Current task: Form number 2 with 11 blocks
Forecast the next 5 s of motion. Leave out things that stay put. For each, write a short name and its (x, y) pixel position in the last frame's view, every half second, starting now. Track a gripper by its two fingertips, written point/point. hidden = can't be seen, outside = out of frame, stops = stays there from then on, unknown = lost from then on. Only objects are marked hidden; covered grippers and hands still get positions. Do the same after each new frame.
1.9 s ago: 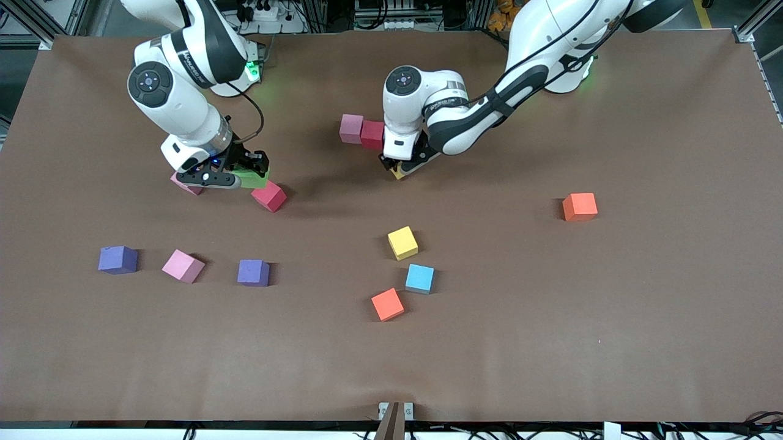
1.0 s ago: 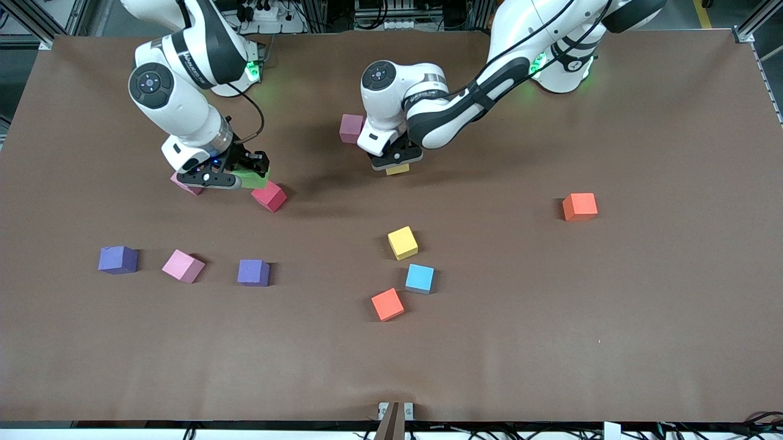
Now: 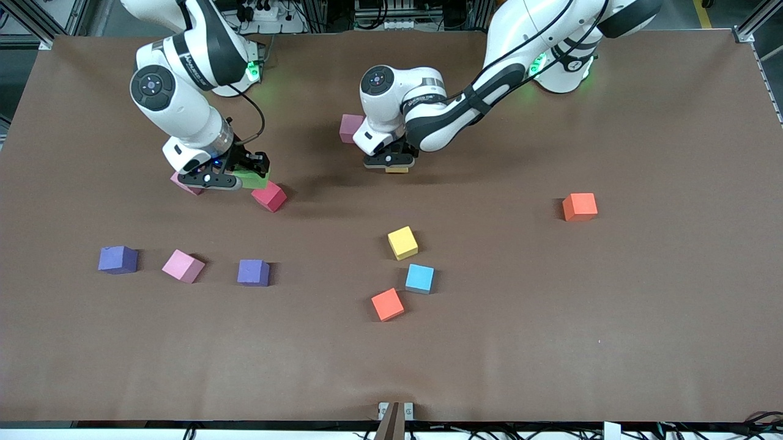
green cube: (251, 175) (252, 175) (253, 176) (253, 176) (253, 176) (254, 176) (254, 177) (261, 177) (285, 178) (320, 179) (309, 177)
robot's left gripper: (386, 162)/(406, 161) (386, 161)/(405, 160) (379, 150)/(398, 151) (380, 152)/(399, 152) (380, 155)/(399, 155) (382, 155)/(401, 156) (377, 155)/(406, 156) (375, 164)/(405, 164) (377, 197)/(409, 189) (397, 236)/(427, 224) (392, 251)/(422, 237)
robot's right gripper: (241, 173)/(263, 174) (242, 173)/(263, 174) (242, 173)/(263, 175) (243, 173)/(263, 175) (243, 173)/(264, 175) (243, 173)/(264, 175) (243, 174)/(264, 175) (248, 176)/(269, 177) (272, 177)/(293, 177) (316, 178)/(336, 179) (318, 175)/(338, 175)

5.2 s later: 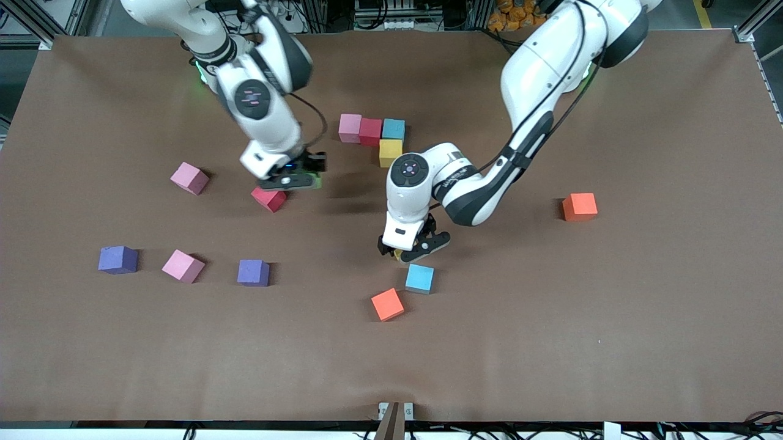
yellow cube: (403, 243) (403, 243) hidden hidden hidden hidden (389, 193) (390, 189) (390, 184) (390, 179) (391, 176)
green cube: (306, 176) (272, 175) (263, 174) (263, 174) (263, 174) (263, 174) (263, 174) (263, 174) (257, 180) (252, 186) (254, 189)
robot's left gripper: (392, 253)/(420, 239) (391, 254)/(419, 240) (397, 253)/(414, 244) (393, 244)/(409, 236) (383, 225)/(400, 218) (378, 202)/(396, 198) (379, 199)/(397, 196) (380, 194)/(398, 192) (380, 191)/(397, 189) (379, 184)/(397, 182) (381, 180)/(398, 179)
robot's right gripper: (295, 176)/(316, 174) (257, 174)/(279, 171) (250, 173)/(272, 171) (250, 173)/(272, 170) (250, 172)/(272, 170) (250, 172)/(272, 170) (250, 172)/(272, 170) (252, 174)/(273, 167) (245, 189)/(258, 170) (246, 199)/(253, 179) (247, 200)/(254, 180)

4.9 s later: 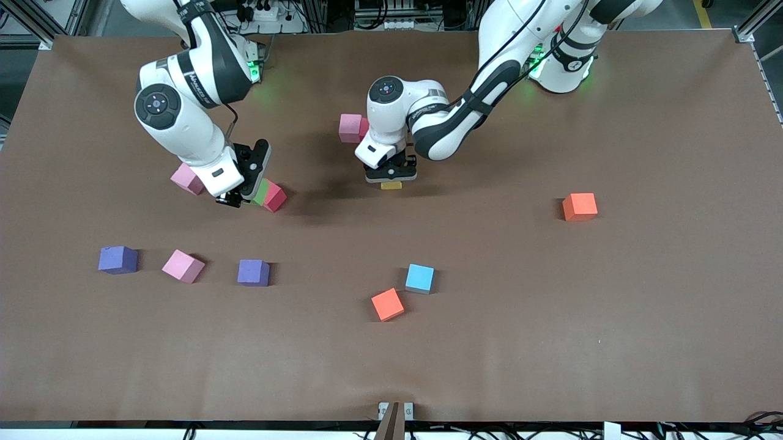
green cube: (253, 188) (256, 191) (265, 190) (270, 188) (276, 187) (279, 187) (290, 187) (318, 185) (337, 173) (353, 172) (367, 165)
robot's left gripper: (381, 181)/(398, 179) (381, 180)/(398, 179) (376, 179)/(404, 177) (374, 179)/(404, 177) (374, 180)/(405, 178) (379, 184)/(410, 180) (394, 198)/(426, 190) (413, 210)/(445, 198) (445, 227)/(479, 210) (489, 246)/(523, 225) (518, 244)/(553, 223)
robot's right gripper: (246, 200)/(254, 180) (250, 203)/(257, 183) (259, 201)/(265, 180) (265, 200)/(270, 180) (271, 198)/(275, 178) (274, 198)/(278, 178) (285, 197)/(288, 177) (318, 194)/(319, 175) (338, 182)/(339, 165) (354, 183)/(355, 166) (366, 174)/(368, 157)

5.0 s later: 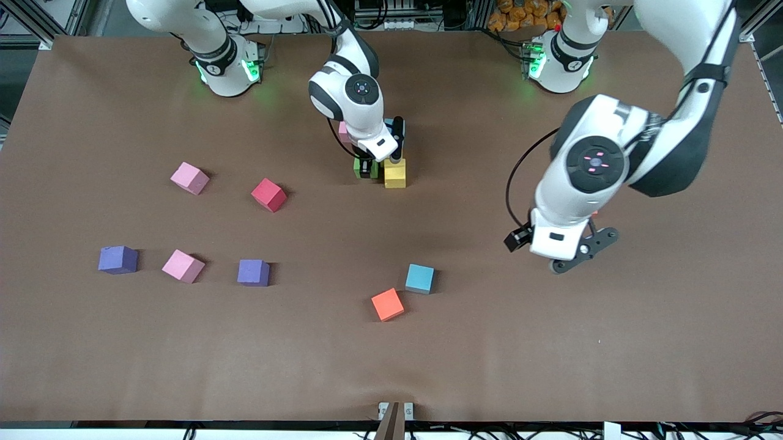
robot's left gripper: (517, 245)/(552, 223) (536, 232)/(573, 213) (546, 227)/(585, 210) (547, 223)/(587, 207) (550, 220)/(591, 205) (566, 204)/(609, 192) (587, 184)/(631, 174) (618, 167)/(666, 159) stops
robot's right gripper: (366, 174)/(367, 158) (367, 174)/(368, 158) (366, 179)/(368, 162) (364, 183)/(366, 166) (365, 183)/(367, 166) (368, 184)/(369, 168) stops

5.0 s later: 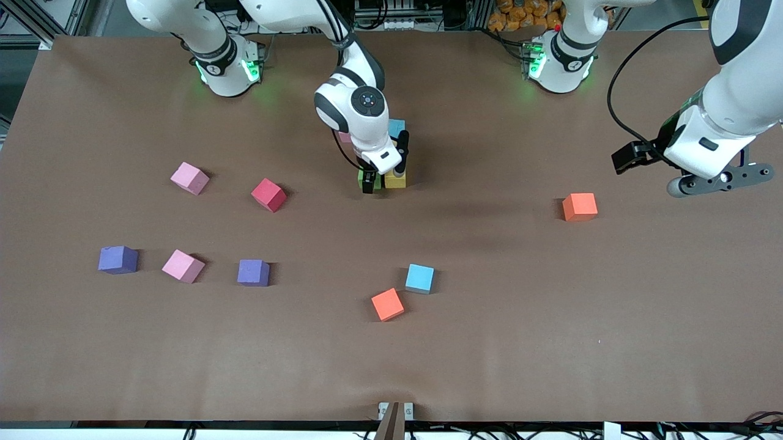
robot's left gripper: (618, 170)/(666, 162) (622, 178)/(669, 169) (625, 185)/(672, 177) (620, 188)/(668, 180) (622, 189)/(669, 181) (616, 194)/(663, 186) (611, 200)/(657, 192) (615, 199)/(660, 190) (613, 198)/(658, 189) (606, 196)/(651, 188) (605, 197)/(650, 189)
robot's right gripper: (369, 190)/(373, 163) (364, 194)/(368, 167) (354, 187)/(359, 159) (339, 190)/(347, 161) (288, 220)/(306, 191) (243, 260)/(274, 236) (207, 281)/(243, 279) (225, 275)/(257, 280) (236, 270)/(268, 274) stops

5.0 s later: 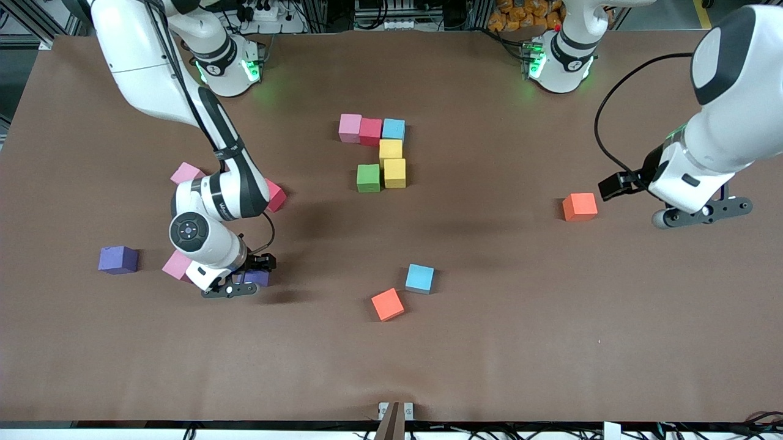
purple cube: (253, 273) (258, 273) (270, 267) (307, 228) (328, 202) (341, 187) (344, 182) (346, 179) stops
robot's left gripper: (605, 197)/(650, 189) (591, 219)/(633, 210) (583, 237)/(621, 227) (591, 241)/(627, 229) (583, 235)/(617, 225) (581, 234)/(613, 223) (579, 225)/(610, 215) (571, 217)/(601, 207) stops
robot's right gripper: (239, 271)/(268, 269) (249, 272)/(269, 270) (259, 269)/(278, 263) (295, 232)/(306, 216) (322, 209)/(326, 192) (337, 196)/(338, 179) (340, 191)/(341, 174) (343, 188)/(344, 171) stops

